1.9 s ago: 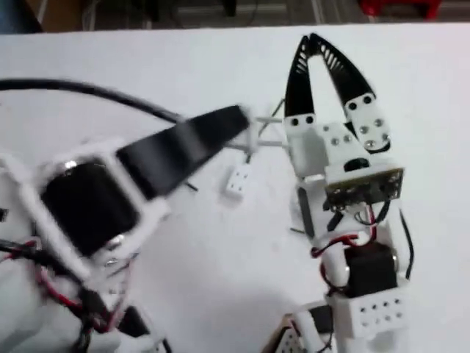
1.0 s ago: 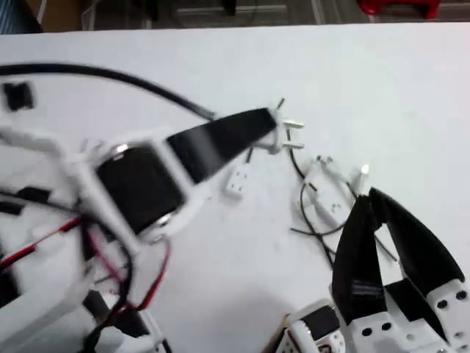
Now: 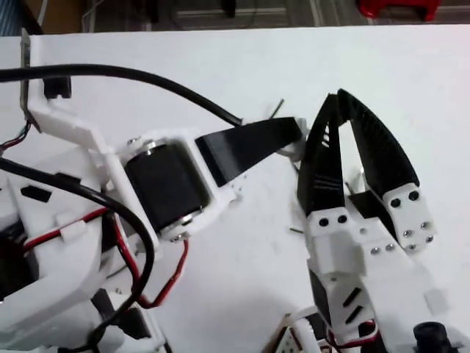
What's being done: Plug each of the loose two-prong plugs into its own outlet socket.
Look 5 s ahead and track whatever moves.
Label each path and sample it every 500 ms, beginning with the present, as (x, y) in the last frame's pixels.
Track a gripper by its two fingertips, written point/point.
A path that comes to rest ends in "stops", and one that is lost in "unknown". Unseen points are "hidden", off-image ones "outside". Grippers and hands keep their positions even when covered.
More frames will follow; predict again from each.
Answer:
white two-prong plug with black cord: (288, 138) (299, 162) (298, 157) (297, 155) (298, 156) (299, 157) (314, 165) (314, 169) (264, 79) (174, 35) hidden
left gripper: (299, 128)/(295, 141) (304, 162)/(301, 168) (307, 153)/(303, 162) (308, 152)/(304, 162) (308, 154)/(304, 163) (308, 156)/(305, 164) (325, 166)/(320, 174) (328, 173)/(323, 179) (274, 79)/(270, 87) (181, 37)/(176, 43) (165, 85)/(158, 85)
right gripper: (331, 93)/(341, 90) (317, 46)/(325, 43) (365, 101)/(376, 97) (365, 150)/(375, 146) (363, 151)/(373, 147) (362, 152)/(371, 148) (368, 124)/(377, 118) (388, 52)/(398, 49) (410, 54)/(422, 52) (433, 47)/(445, 46) (416, 0)/(430, 0)

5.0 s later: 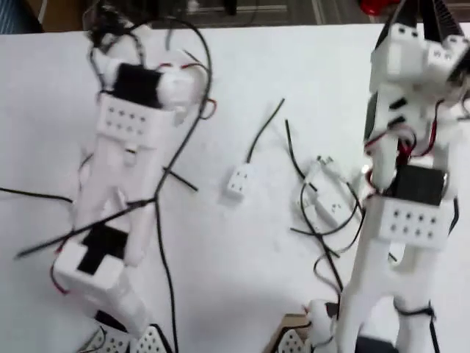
white outlet socket with black cord: (238, 181) (238, 181) (238, 181) (238, 181) (239, 182) (236, 182) (235, 182) (234, 181) hidden (249, 178) (251, 177)
left gripper: (165, 85)/(158, 85) (226, 134)/(219, 131) (236, 156)/(228, 150) (236, 165)/(229, 157) (238, 169)/(231, 161) (239, 171)/(232, 163) (238, 171)/(231, 163) (237, 171)/(229, 163) (239, 171)/(231, 163) (248, 169)/(232, 164) (267, 187)/(235, 166)

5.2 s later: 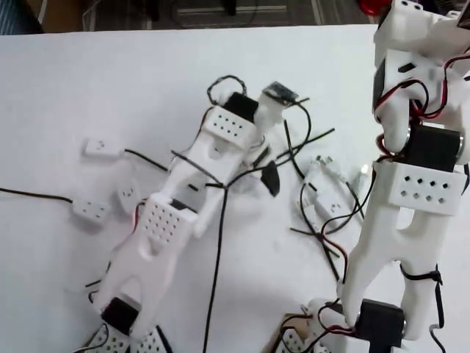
white outlet socket with black cord: (252, 177) hidden hidden hidden hidden (279, 77) stops
left gripper: (275, 196)/(236, 168) (274, 162)/(247, 143) (273, 128)/(257, 118) (289, 101)/(274, 92) (302, 94)/(276, 81) (300, 91)/(267, 75) (246, 69)/(215, 55) (161, 52)/(131, 46) (93, 112)/(57, 114) (138, 145)/(83, 150) (133, 157)/(79, 167)

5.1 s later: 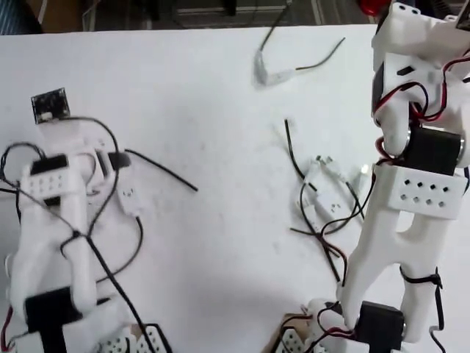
white outlet socket with black cord: (129, 197) (129, 197) (129, 197) (139, 195) (148, 193) (197, 214) (206, 219) (184, 203) (181, 199) stops
white outlet socket with black cord: (104, 149) (104, 149) (104, 149) (104, 149) (104, 149) (105, 149) (105, 149) (90, 142) (86, 140) stops
left gripper: (129, 159)/(76, 169) (140, 185)/(87, 185) (128, 184)/(85, 197) (152, 193)/(108, 201) (175, 203)/(132, 204) (221, 229)/(180, 211) (227, 229)/(187, 213) (201, 203)/(156, 192) (233, 188)/(187, 168) (261, 172)/(221, 154) (315, 173)/(284, 158)

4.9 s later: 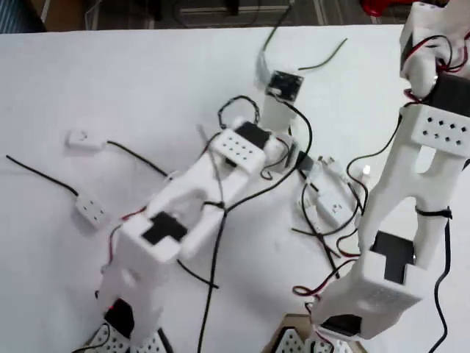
white two-prong plug with black cord: (313, 171) hidden hidden hidden hidden hidden (141, 24) (89, 63) (85, 93) (84, 108) (81, 120)
left gripper: (310, 171)/(279, 156) (334, 184)/(305, 167) (320, 174)/(308, 166) (304, 140)/(292, 134) (281, 104)/(269, 99) (225, 53)/(210, 48) (153, 22)/(130, 23) (103, 65)/(76, 70) (101, 91)/(73, 97) (100, 105)/(73, 112) (97, 118)/(70, 124)

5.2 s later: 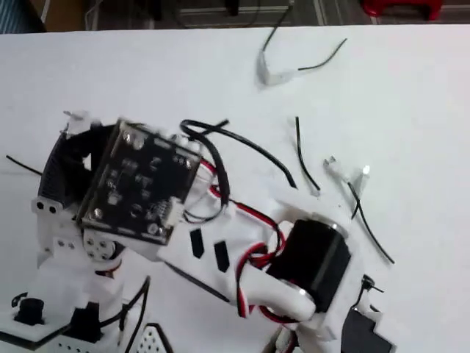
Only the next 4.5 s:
white two-prong plug with black cord: (79, 125) hidden (65, 125) (92, 123) (128, 119) hidden hidden hidden hidden hidden
left gripper: (95, 123)/(68, 129) (88, 119)/(66, 125) (77, 125)/(58, 129) (99, 124)/(82, 126) (134, 118)/(119, 118) (131, 121)/(117, 121) (123, 153)/(111, 160) (119, 163)/(112, 176) (143, 165)/(137, 178) (173, 174)/(166, 185)
right gripper: (62, 153)/(65, 143) (57, 117)/(61, 107) (61, 112)/(64, 101) (153, 94)/(158, 85) (276, 75)/(284, 70) (304, 140)/(313, 135) (312, 174)/(322, 170) (313, 183)/(322, 180) (314, 183)/(324, 180) (322, 181)/(332, 178)

